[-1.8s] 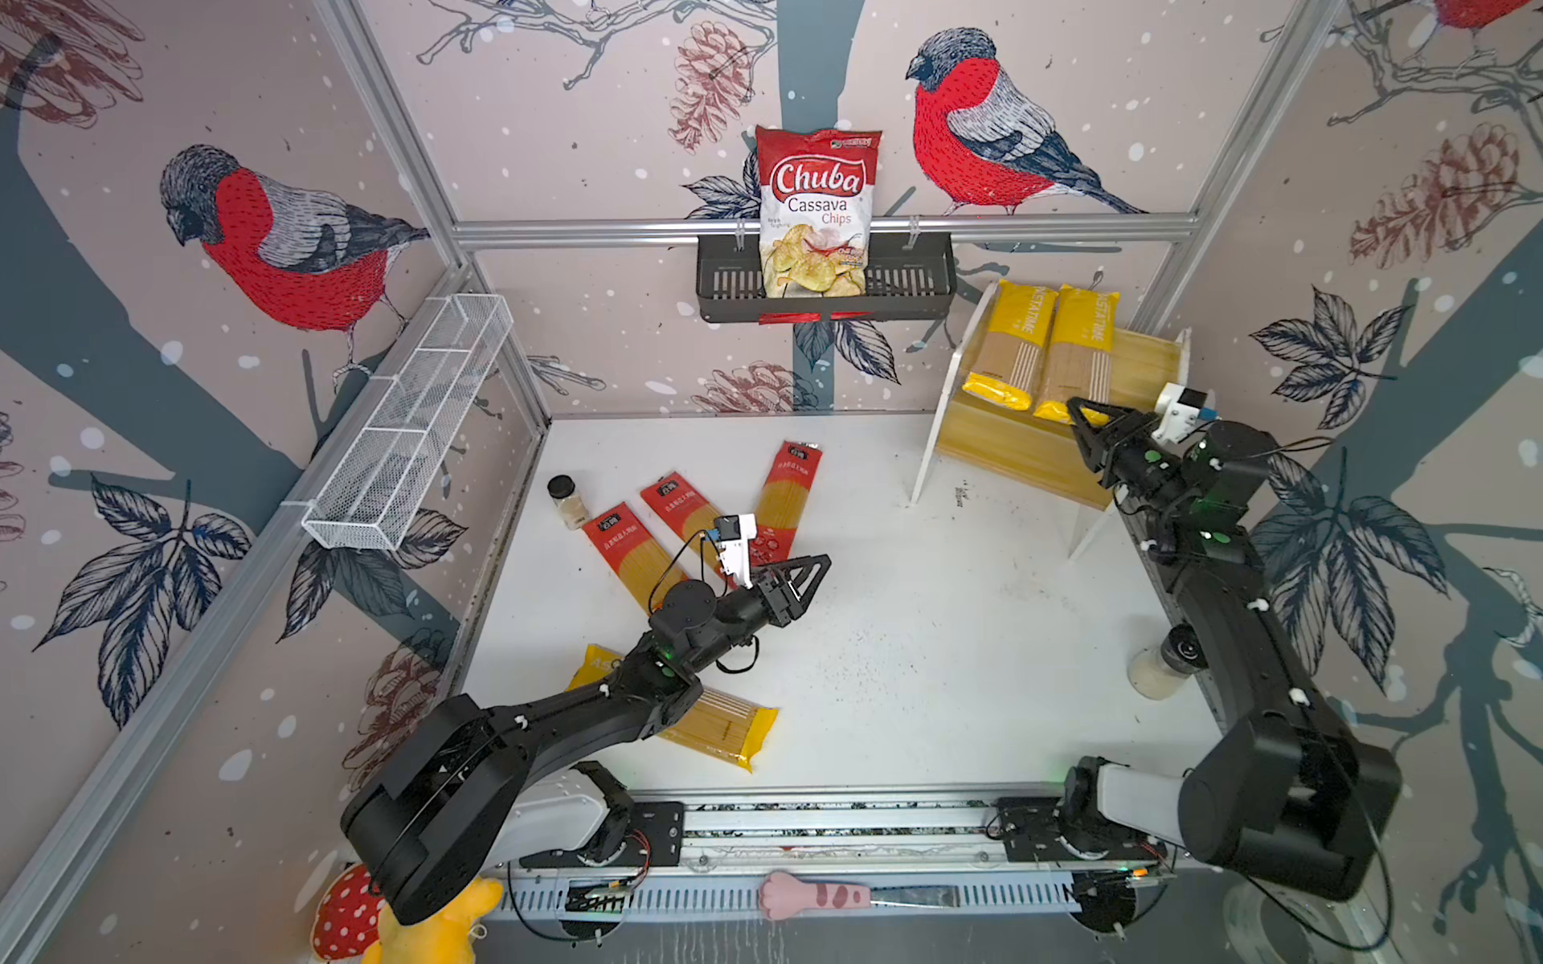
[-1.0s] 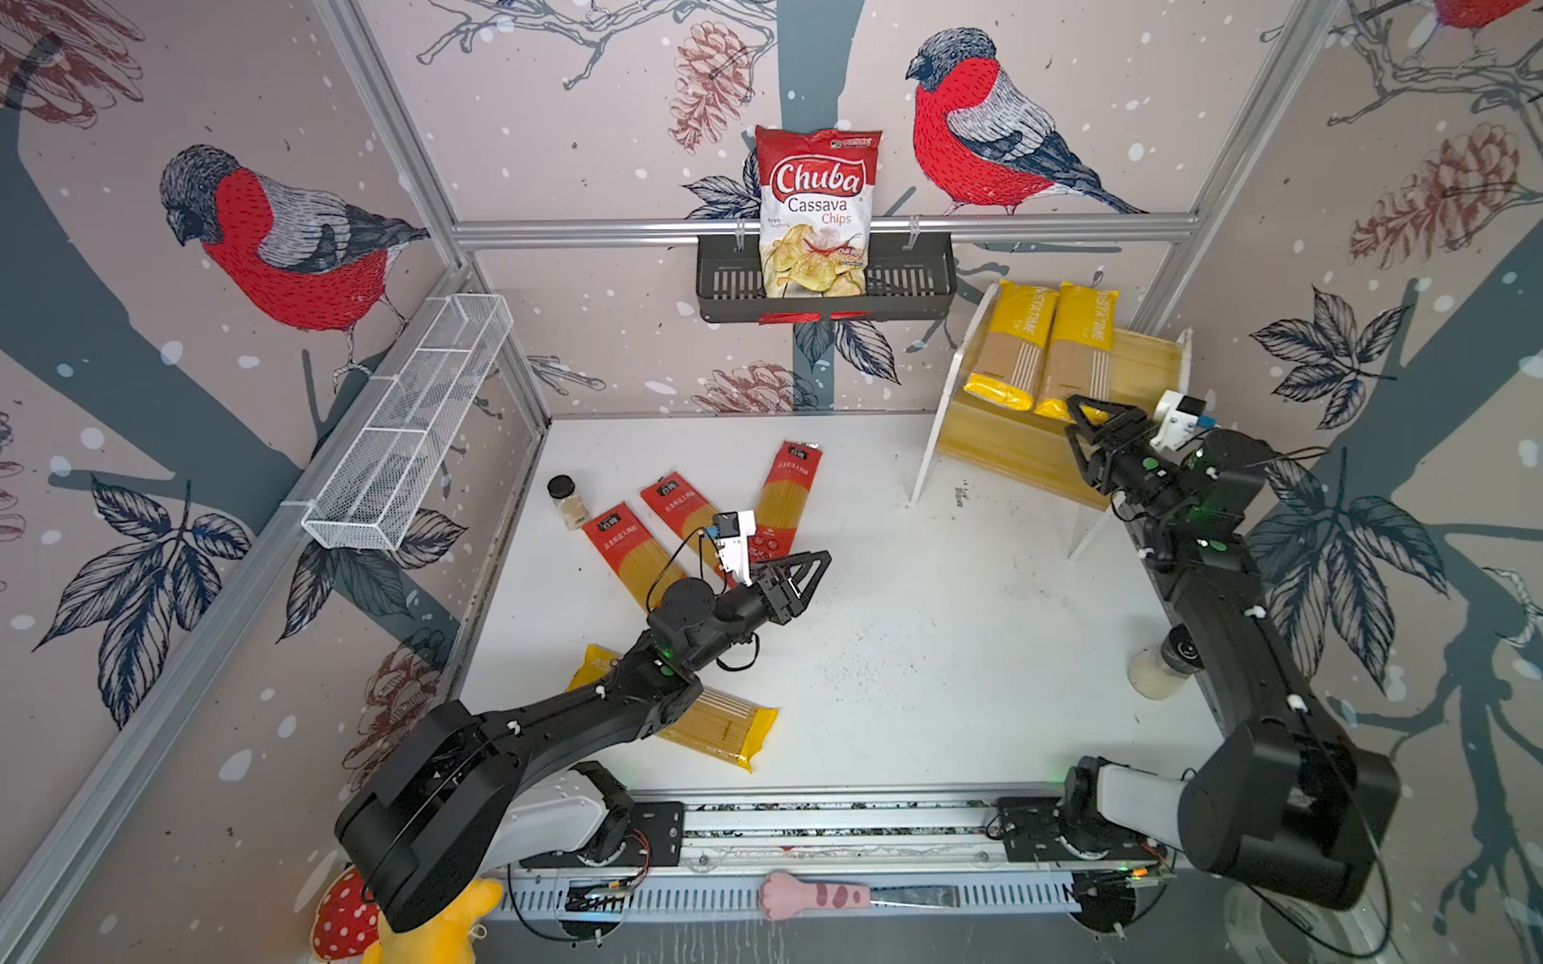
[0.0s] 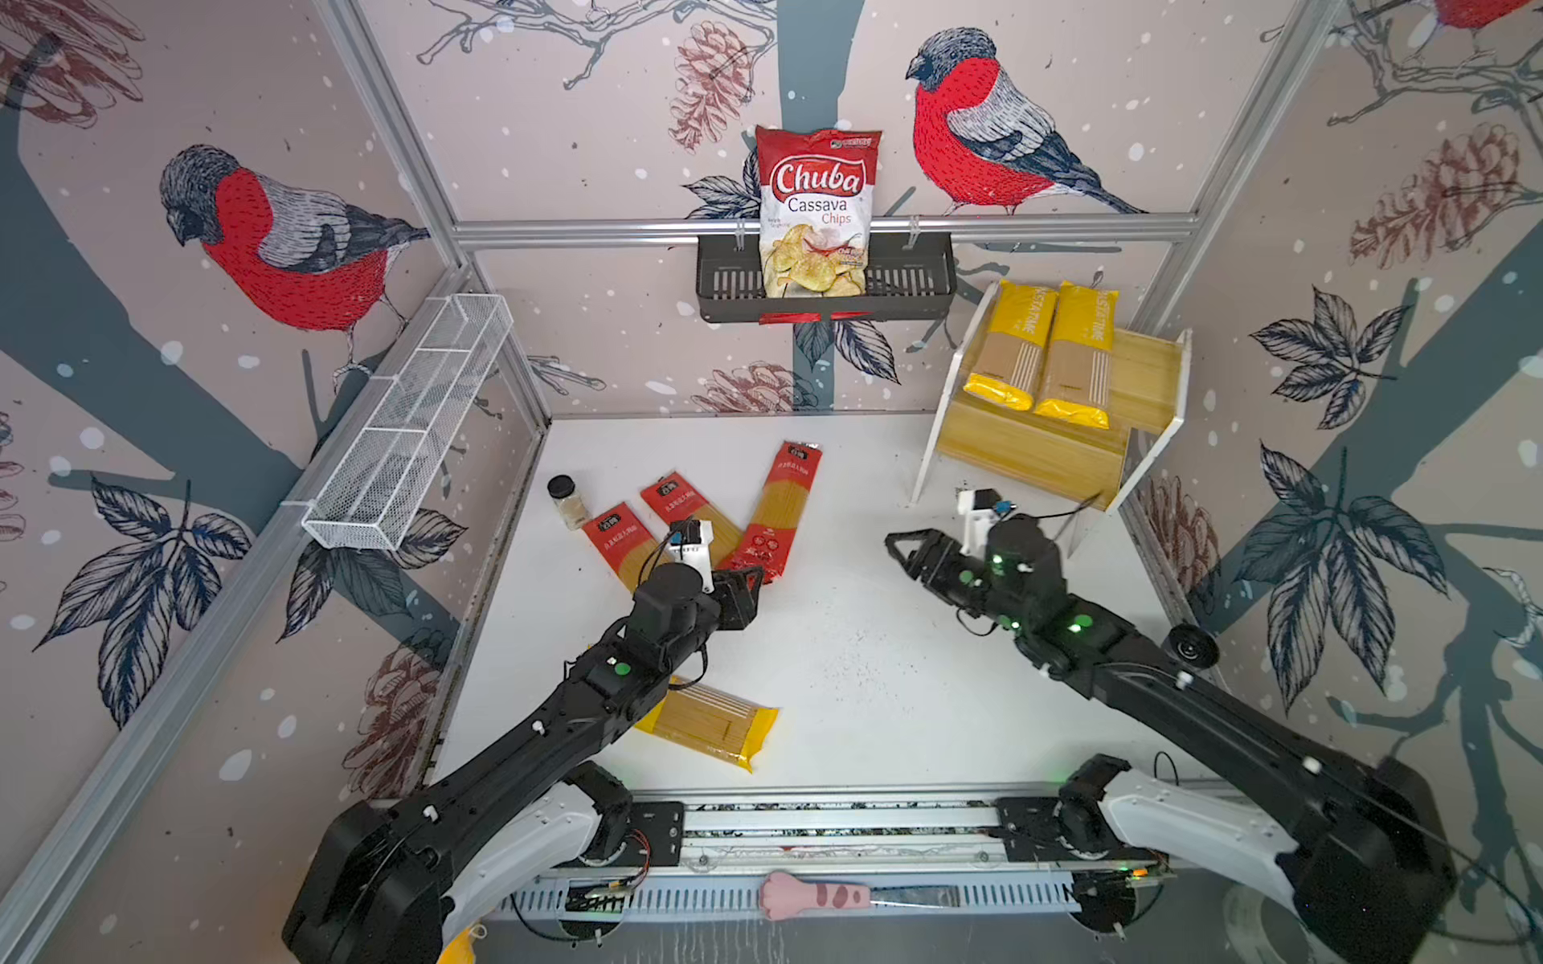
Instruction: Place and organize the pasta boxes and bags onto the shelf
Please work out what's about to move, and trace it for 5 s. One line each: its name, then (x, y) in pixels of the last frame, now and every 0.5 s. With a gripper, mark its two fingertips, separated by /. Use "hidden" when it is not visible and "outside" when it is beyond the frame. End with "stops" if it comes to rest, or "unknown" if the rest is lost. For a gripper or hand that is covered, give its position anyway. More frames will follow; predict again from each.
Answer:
yellow spaghetti bag: (675, 706) (675, 706) (675, 706) (675, 706) (685, 718) (725, 667) (745, 650) (764, 634) (764, 634) (768, 626) (782, 594)
robot's left gripper: (731, 571)/(761, 569) (696, 584)/(728, 578) (669, 582)/(708, 571) (666, 572)/(706, 562) (685, 551)/(722, 542) (676, 514)/(717, 509) (692, 552)/(731, 547) (708, 629)/(738, 618) (716, 653)/(739, 643) (727, 624)/(742, 618) (718, 618)/(736, 611)
robot's right gripper: (889, 538)/(909, 553) (761, 620)/(788, 620) (700, 675)/(724, 666) (660, 691)/(674, 683) (677, 690)/(680, 688) (718, 629)/(719, 628) (765, 602)/(768, 603) (783, 606)/(803, 610) (758, 631)/(776, 630) (762, 629)/(767, 628) (776, 594)/(780, 595)

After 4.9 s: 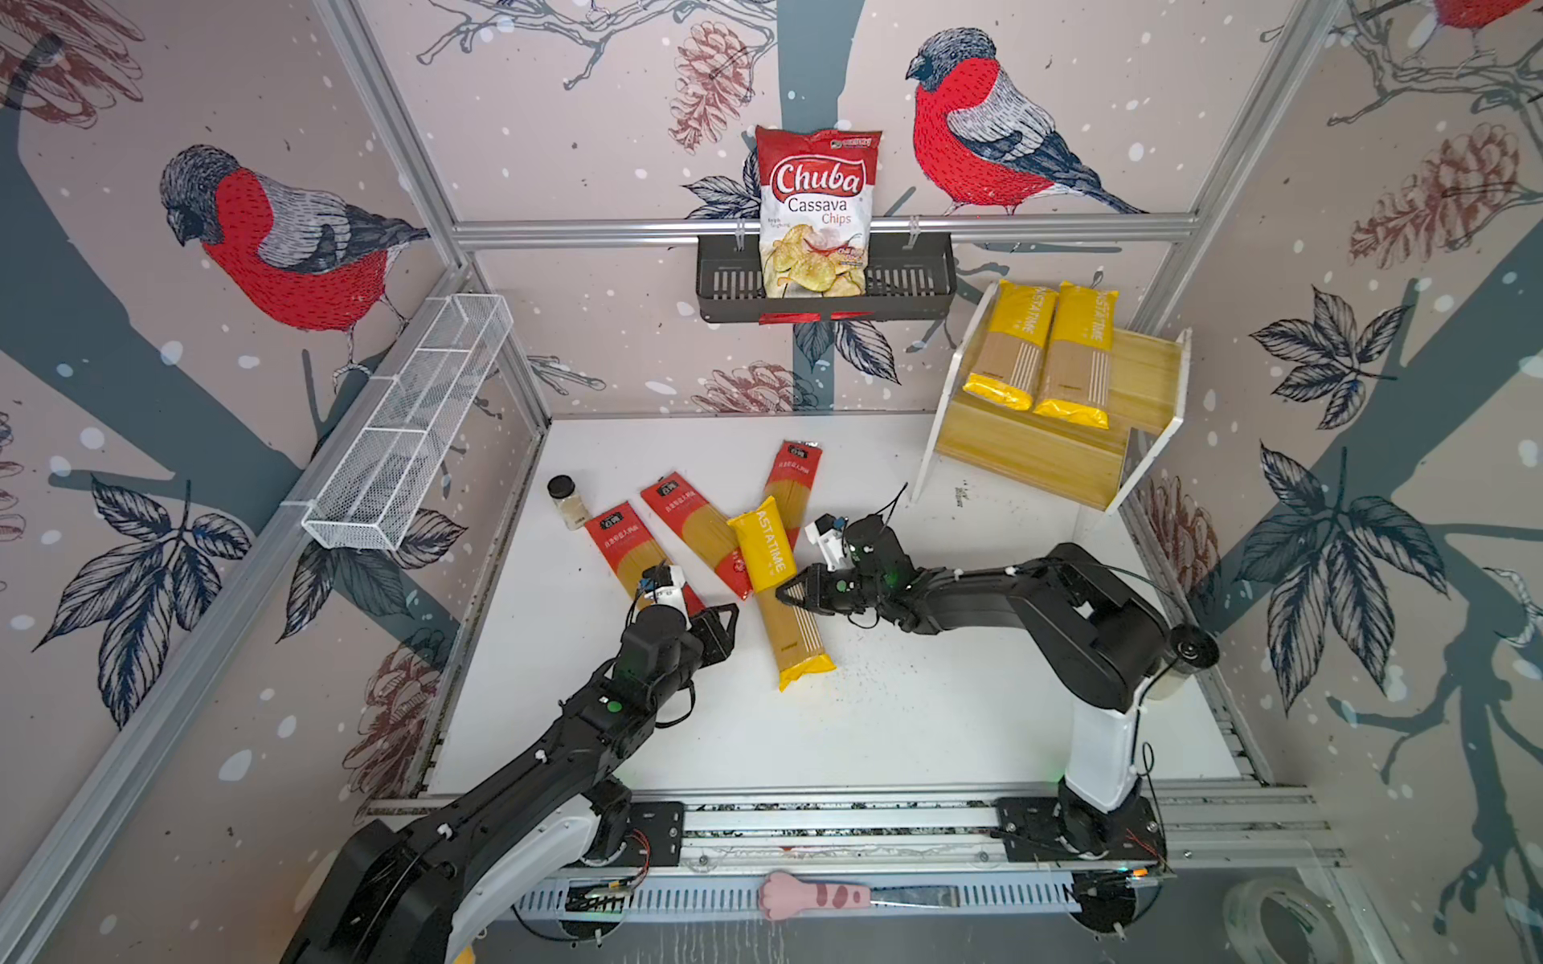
yellow spaghetti bag: (781, 593) (787, 597) (784, 598) (781, 588) (755, 564) (759, 566) (759, 562) (759, 524) (760, 491) stops
robot's left gripper: (718, 614)/(736, 607) (722, 620)/(740, 613) (727, 617)/(746, 610) (704, 581)/(732, 569) (727, 549)/(747, 543) (741, 522)/(750, 523) (752, 518)/(755, 519) (747, 479)/(751, 480) (749, 449)/(752, 450) stops
robot's right gripper: (776, 594)/(781, 595) (793, 604)/(808, 612) (783, 620)/(791, 623) (782, 611)/(785, 611) (760, 595)/(763, 593) (770, 598)/(771, 596) (771, 599)/(773, 596) (778, 596)/(781, 590) (795, 566)/(794, 565) (801, 556)/(797, 556) (799, 549)/(798, 549)

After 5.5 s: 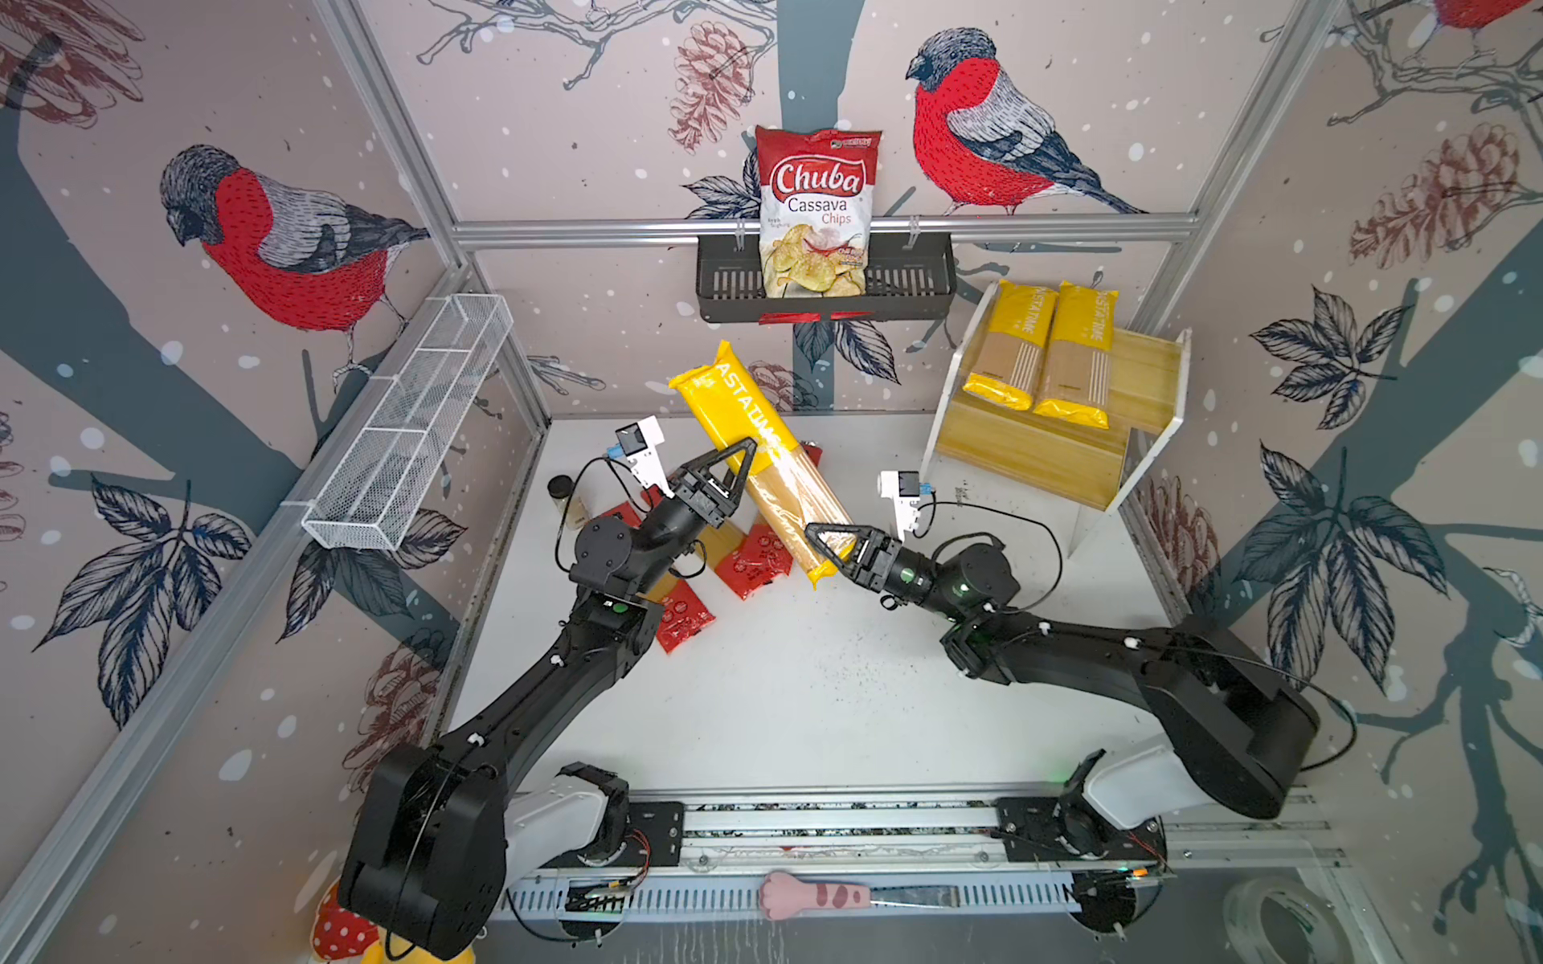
yellow spaghetti bag: (769, 465) (857, 402) (1049, 354) (1159, 335) (1147, 360) stops
robot's left gripper: (744, 442)/(753, 443) (760, 497)/(771, 498) (798, 543)/(814, 546) (799, 573)/(816, 574) stops
robot's right gripper: (809, 527)/(808, 526) (880, 466)/(879, 466) (1031, 397)/(1033, 400) (1151, 382)/(1150, 391) (1134, 392)/(1132, 403) (1130, 379)/(1125, 405) (1127, 407)/(1124, 421) (1132, 403)/(1130, 415) (1131, 410)/(1126, 438) stops

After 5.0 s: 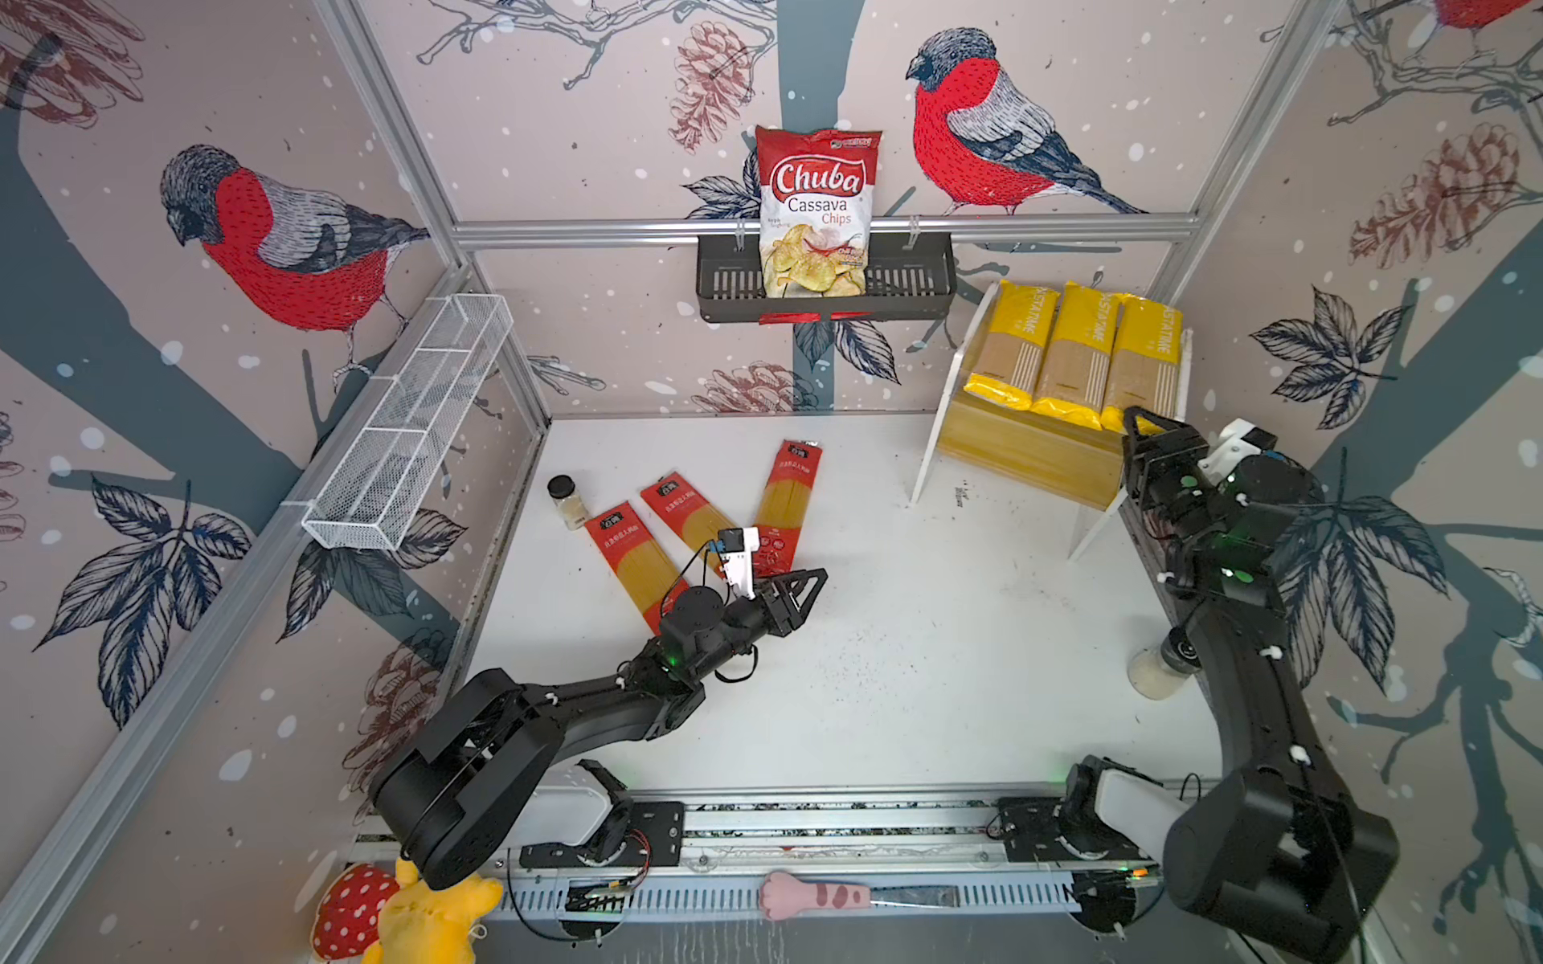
robot's left gripper: (809, 574)/(825, 574) (807, 565)/(824, 567) (776, 557)/(800, 559) (732, 596)/(766, 592) (686, 617)/(724, 603) (690, 623)/(727, 608) (689, 622)/(724, 608) (645, 627)/(685, 602) (686, 622)/(725, 605) (702, 616)/(741, 602) (706, 615)/(744, 602)
robot's right gripper: (1131, 409)/(1127, 435) (1047, 426)/(1050, 459) (891, 484)/(914, 505) (810, 557)/(842, 568) (788, 584)/(821, 593) (780, 590)/(812, 599) (775, 593)/(807, 601) (777, 577)/(809, 587) (781, 556)/(803, 571) (776, 545)/(793, 558) (791, 562)/(794, 565)

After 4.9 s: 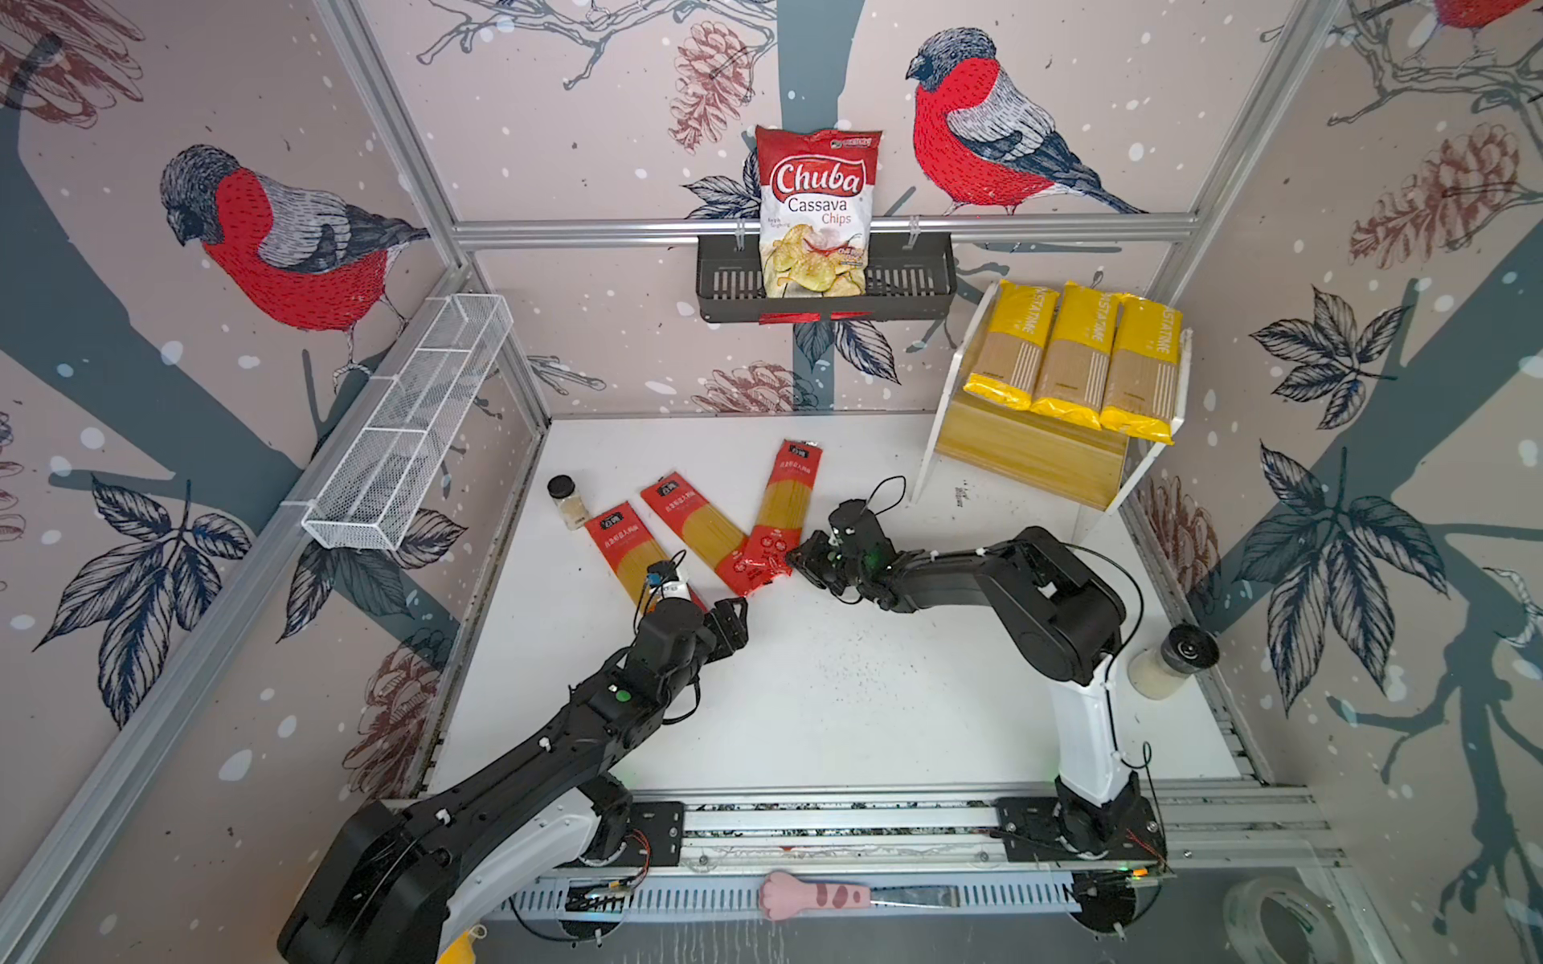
red spaghetti bag: (781, 509) (783, 509) (784, 509) (785, 510) (793, 516) (812, 572) (817, 596) stops
robot's left gripper: (706, 615)/(744, 602) (714, 616)/(752, 604) (727, 614)/(765, 603) (725, 616)/(762, 606) (725, 616)/(762, 606) (723, 614)/(761, 604) (744, 621)/(780, 613) (784, 615)/(813, 611) (791, 614)/(811, 612) (791, 615)/(805, 614) (771, 596)/(787, 595)
robot's right gripper: (786, 556)/(791, 561) (815, 601)/(815, 602) (816, 582)/(832, 592) (786, 547)/(799, 557) (792, 548)/(794, 550) (824, 622)/(826, 623) (859, 605)/(872, 613) (835, 593)/(853, 603) (819, 588)/(832, 596) (819, 594)/(824, 597) (818, 586)/(821, 588)

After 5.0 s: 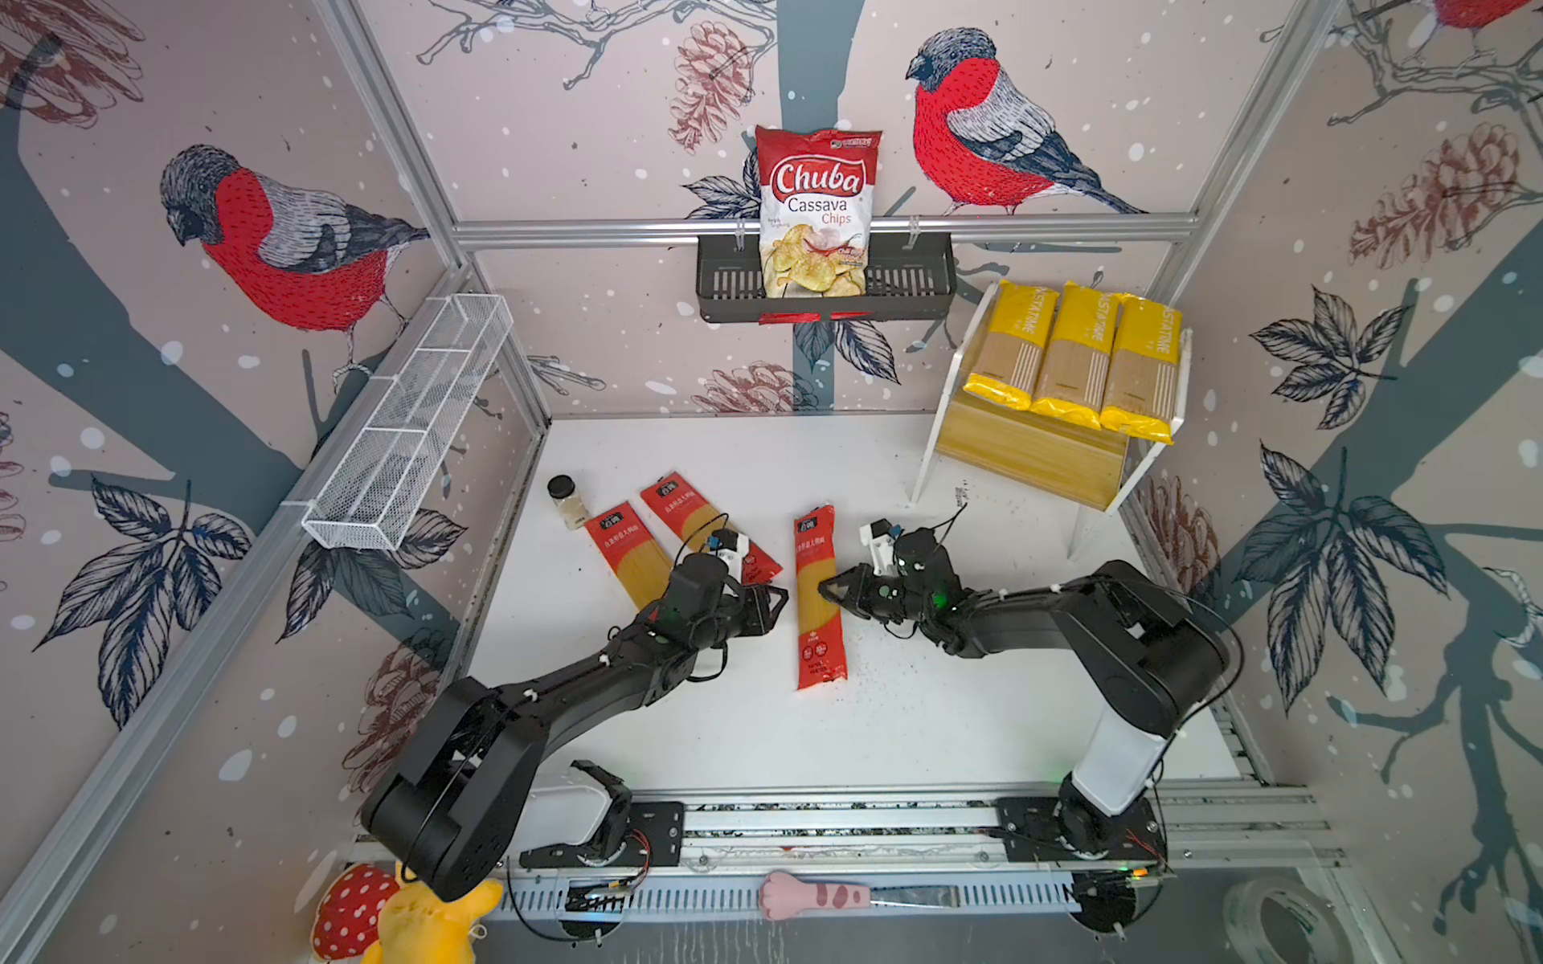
red spaghetti bag: (817, 595) (801, 573) (788, 557) (784, 569) (782, 571) (777, 552) (776, 528) (774, 525) (776, 528) (809, 528) (865, 529)
robot's left gripper: (771, 596)/(787, 595) (749, 572)/(774, 569) (768, 548)/(780, 553) (779, 542)/(782, 547) (780, 544)/(783, 547) (776, 524)/(778, 526) (771, 499)/(773, 500) (769, 497)/(773, 497) (765, 505)/(772, 506) (768, 527)/(778, 529) (768, 545)/(778, 545)
robot's right gripper: (818, 586)/(821, 588) (797, 553)/(799, 553) (791, 560)/(793, 559) (790, 573)/(791, 571) (791, 577)/(794, 573) (793, 616)/(803, 609) (786, 617)/(793, 612) (784, 604)/(785, 601) (787, 604)/(789, 602) (808, 597)/(811, 598) (850, 588)/(854, 591)

